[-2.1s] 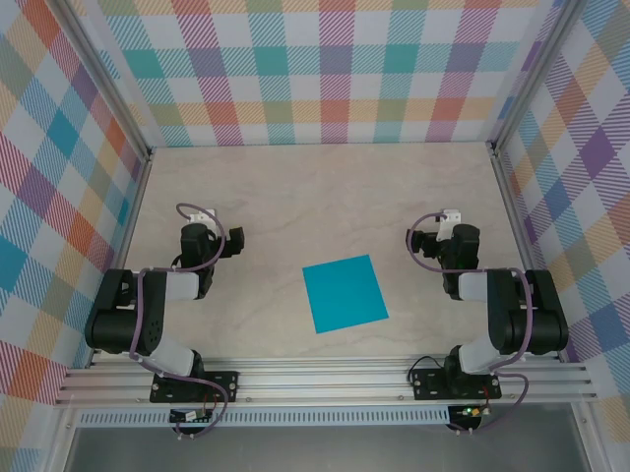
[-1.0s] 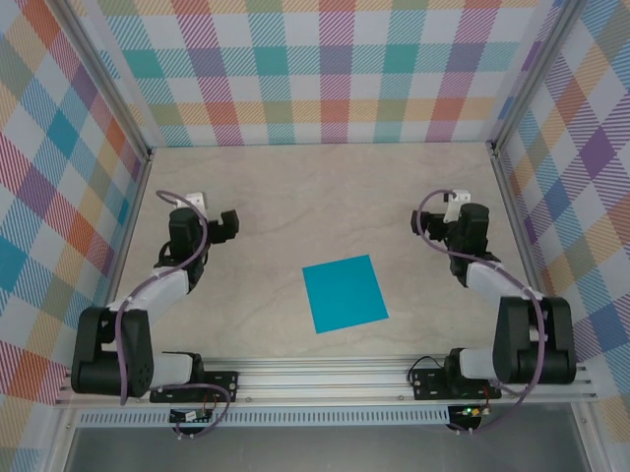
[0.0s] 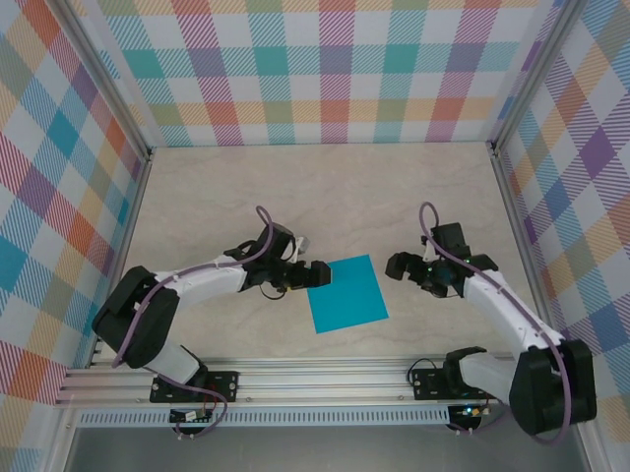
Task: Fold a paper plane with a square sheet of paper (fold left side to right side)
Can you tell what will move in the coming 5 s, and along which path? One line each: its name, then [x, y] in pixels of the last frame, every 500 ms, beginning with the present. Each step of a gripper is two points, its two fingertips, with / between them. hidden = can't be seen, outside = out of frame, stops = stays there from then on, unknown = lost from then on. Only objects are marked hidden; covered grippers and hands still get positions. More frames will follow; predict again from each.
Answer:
turquoise square paper sheet: [345, 293] [345, 293] [345, 293] [342, 293] [337, 293] [334, 292] [342, 268] [349, 235] [346, 223] [345, 225] [336, 249]
robot's left gripper: [305, 284]/[330, 281] [315, 294]/[338, 290] [315, 294]/[339, 289] [315, 294]/[339, 289] [315, 294]/[339, 290] [305, 284]/[330, 281] [271, 252]/[292, 243] [288, 221]/[299, 213] [316, 219]/[325, 214] [325, 219]/[327, 218] [314, 236]/[314, 236]
robot's right gripper: [390, 271]/[420, 282] [356, 262]/[387, 268] [354, 267]/[382, 269] [347, 273]/[372, 273] [340, 278]/[357, 279] [336, 282]/[345, 283] [341, 255]/[346, 256] [346, 212]/[347, 214] [348, 206]/[348, 208] [349, 209]/[350, 211] [355, 227]/[371, 234]

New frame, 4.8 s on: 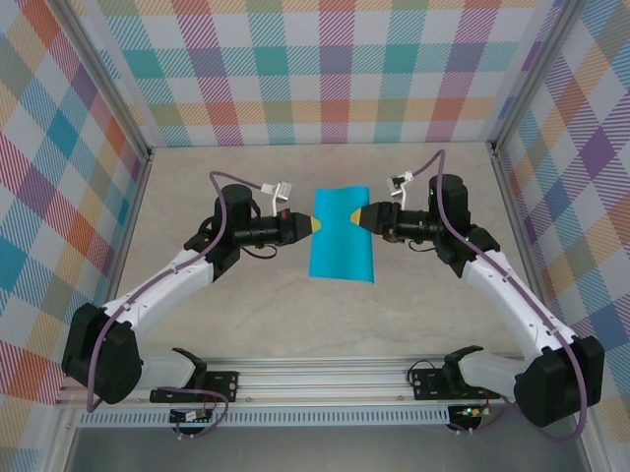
turquoise square paper sheet: [342, 233] [327, 273] [320, 281] [316, 284] [315, 284] [318, 284] [323, 283] [326, 283] stops
robot's left gripper: [320, 226]/[320, 226] [296, 262]/[296, 262] [289, 271]/[290, 271] [287, 272]/[287, 272] [285, 272]/[286, 272] [303, 263]/[314, 258] [316, 269]/[322, 266] [318, 269]/[321, 267] [318, 269]/[321, 267] [301, 270]/[314, 265] [309, 281]/[321, 276]
robot's right gripper: [351, 218]/[358, 223] [360, 248]/[379, 255] [348, 266]/[355, 270] [342, 272]/[348, 275] [338, 272]/[343, 275] [337, 272]/[343, 275] [336, 266]/[345, 271] [328, 260]/[335, 266] [326, 268]/[327, 268] [335, 272]/[336, 272] [345, 277]/[345, 277]

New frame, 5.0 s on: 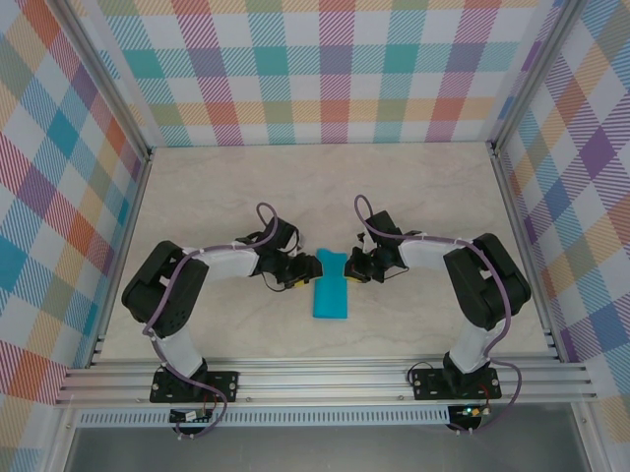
robot's right gripper: [345, 277]/[345, 277] [344, 276]/[346, 277] [349, 266]/[357, 269] [350, 267]/[359, 270] [348, 268]/[354, 270] [347, 270]/[352, 272] stops

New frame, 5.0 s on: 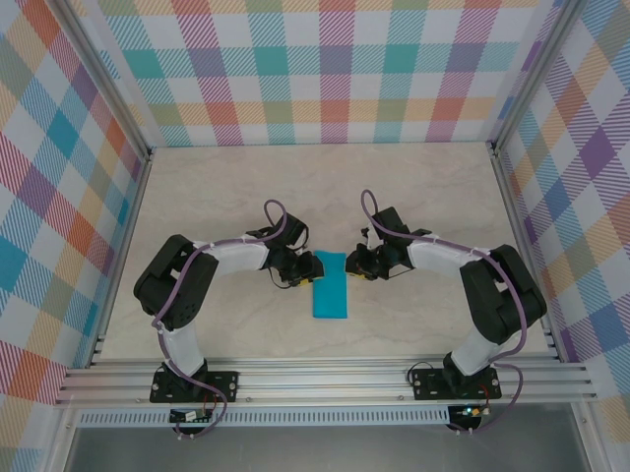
robot's left gripper: [312, 281]/[322, 278] [312, 281]/[322, 278] [312, 281]/[322, 278] [312, 281]/[322, 278] [312, 281]/[323, 278] [302, 280]/[318, 277] [324, 274]/[333, 271] [322, 283]/[331, 280] stops
robot's right gripper: [346, 272]/[350, 273] [346, 268]/[350, 270] [342, 278]/[344, 278] [343, 283]/[345, 283] [344, 283]/[346, 283] [344, 283]/[345, 284] [344, 283]/[345, 284] [344, 283]/[345, 284] [344, 282]/[345, 283] [342, 275]/[343, 276] [335, 276]/[336, 277]

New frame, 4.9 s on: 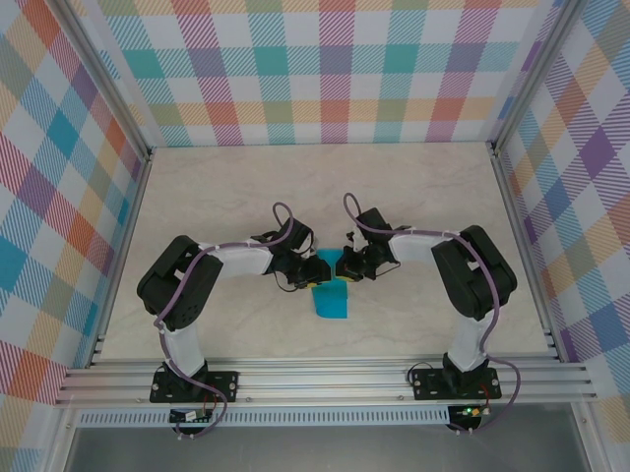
robot's left gripper: [321, 284]/[329, 281] [320, 284]/[330, 281] [320, 287]/[330, 284] [319, 292]/[328, 289] [320, 302]/[330, 300] [325, 289]/[335, 287] [324, 292]/[333, 291] [324, 292]/[333, 290] [324, 292]/[333, 290] [325, 286]/[336, 284] [322, 284]/[333, 281]
robot's right gripper: [336, 277]/[337, 277] [336, 277]/[337, 277] [336, 277]/[337, 277] [336, 277]/[337, 277] [336, 277]/[337, 277] [335, 277]/[337, 277] [338, 275]/[342, 276] [339, 280]/[341, 281] [341, 293]/[343, 294] stops

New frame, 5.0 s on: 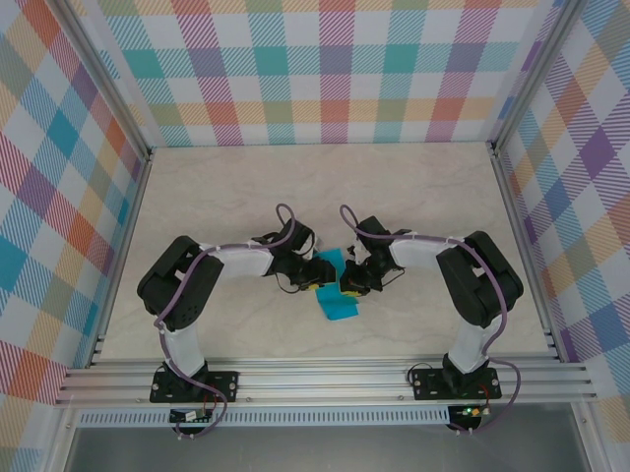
robot's left gripper: [322, 284]/[333, 281] [320, 275]/[330, 270] [322, 266]/[333, 260] [324, 264]/[335, 257] [328, 258]/[338, 251] [328, 238]/[338, 231] [329, 243]/[338, 238] [339, 255]/[347, 250] [339, 249]/[348, 244] [329, 234]/[338, 228] [314, 246]/[323, 241]

